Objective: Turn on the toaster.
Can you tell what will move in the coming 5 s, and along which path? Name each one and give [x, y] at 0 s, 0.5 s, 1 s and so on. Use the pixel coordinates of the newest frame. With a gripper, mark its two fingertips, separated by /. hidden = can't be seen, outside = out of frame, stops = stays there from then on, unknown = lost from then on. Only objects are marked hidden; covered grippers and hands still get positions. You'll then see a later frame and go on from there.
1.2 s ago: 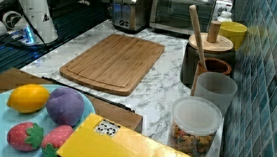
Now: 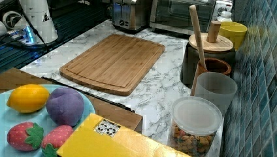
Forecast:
toaster lever: [122, 4] [122, 4] [122, 4] [122, 4] [122, 4] [122, 4] [122, 5] [122, 6] [122, 9] [122, 15] [122, 16]
robot gripper: outside outside outside outside outside outside outside outside [119, 8]/[122, 9] [119, 13]/[122, 14] [119, 14]/[122, 14]

